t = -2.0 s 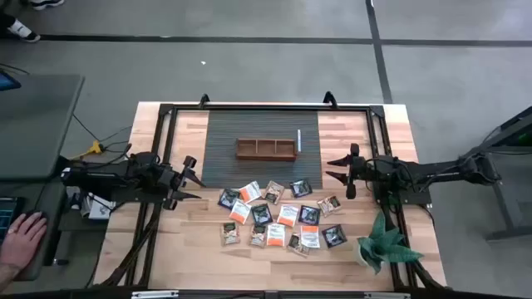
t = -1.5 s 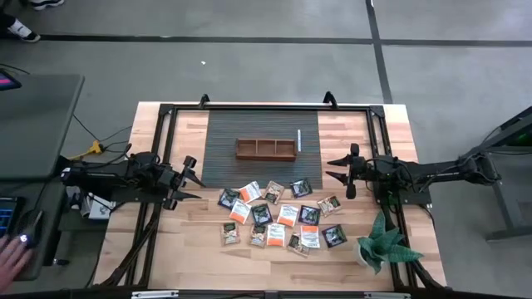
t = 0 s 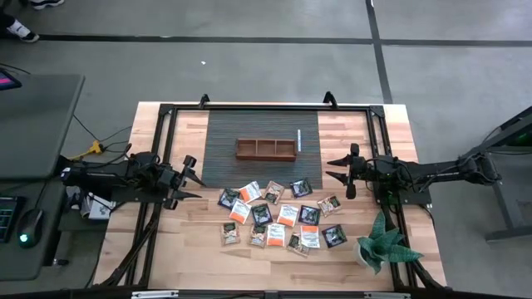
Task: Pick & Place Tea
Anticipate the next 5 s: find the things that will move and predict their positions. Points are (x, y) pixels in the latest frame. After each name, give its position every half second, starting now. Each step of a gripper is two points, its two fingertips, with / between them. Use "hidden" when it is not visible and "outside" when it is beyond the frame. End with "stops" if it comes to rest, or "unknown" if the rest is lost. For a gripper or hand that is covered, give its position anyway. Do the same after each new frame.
robot's left gripper: (207, 188)/(203, 198) (204, 178)/(200, 188) (215, 170)/(213, 179) (221, 198)/(218, 205) (227, 201)/(225, 208) (230, 191)/(228, 200) (232, 191)/(230, 199) (234, 189)/(231, 197) (235, 192)/(233, 201) (234, 198)/(233, 200) (231, 200)/(231, 200)

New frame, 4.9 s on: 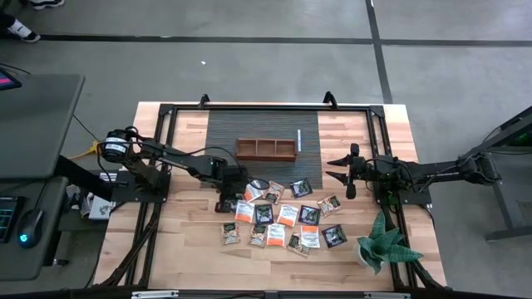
dark tea packet: (233, 200) (225, 202) hidden hidden hidden hidden hidden hidden hidden (248, 145) (247, 143)
robot's left gripper: (231, 200)/(231, 200) (226, 198)/(226, 198) (230, 177)/(230, 177) (234, 153)/(234, 153) (240, 145)/(240, 145) (242, 137)/(242, 137) (247, 137)/(247, 137) (249, 138)/(249, 138) (248, 136)/(248, 136) (249, 138)/(249, 140) (245, 130)/(247, 136)

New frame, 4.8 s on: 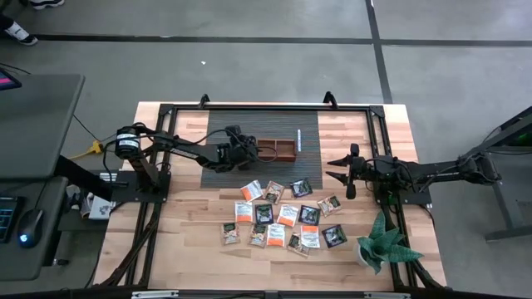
robot's left gripper: (247, 135)/(249, 140) (240, 125)/(243, 132) (226, 149)/(228, 157) (225, 187)/(226, 195) (220, 207)/(221, 215) (224, 222)/(225, 229) (225, 221)/(227, 229) (225, 220)/(227, 228) (230, 220)/(230, 222) (222, 223)/(222, 223) (211, 207)/(211, 207)

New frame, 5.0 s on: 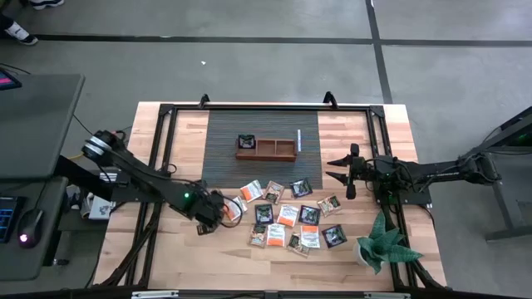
beige and green tea packet: hidden hidden (228, 193) hidden hidden hidden hidden hidden hidden hidden (266, 147)
robot's left gripper: (211, 207)/(211, 207) (227, 169)/(227, 169) (240, 157)/(240, 157) (252, 145)/(252, 145) (262, 137)/(262, 137) (264, 134)/(264, 134) (264, 137)/(264, 137) (263, 141)/(263, 141) (264, 141)/(264, 144) (263, 135)/(263, 142) (267, 162)/(266, 171)

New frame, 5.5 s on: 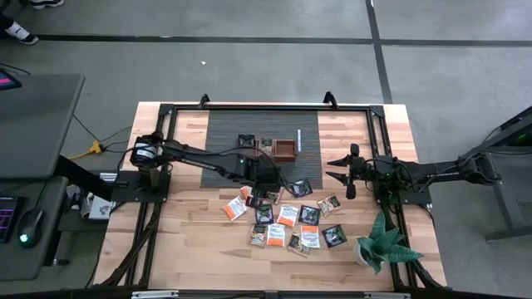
beige and green tea packet: (258, 236) (258, 236) (258, 236) (258, 236) (258, 236) (258, 236) (258, 236) (258, 236) (258, 235) (245, 240) (244, 244)
white and orange tea packet: (235, 208) (235, 208) (235, 208) (235, 208) (235, 208) (235, 208) (235, 208) (235, 208) (234, 208) (221, 204) hidden
robot's left gripper: (271, 181)/(268, 189) (258, 203)/(255, 211) (253, 219)/(249, 227) (252, 222)/(249, 231) (256, 220)/(253, 229) (255, 220)/(253, 229) (256, 222)/(254, 231) (255, 224)/(254, 229) (253, 227)/(253, 227) (247, 213)/(247, 213) (242, 230)/(242, 230)

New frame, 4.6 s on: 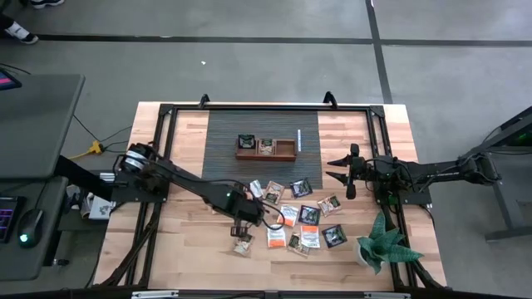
robot's left gripper: (248, 211)/(248, 211) (242, 229)/(242, 230) (245, 225)/(240, 237) (244, 227)/(239, 241) (247, 225)/(242, 238) (247, 228)/(242, 241) (251, 229)/(247, 241) (247, 233)/(246, 238) (247, 235)/(247, 235) (243, 214)/(243, 214) (248, 191)/(248, 191)

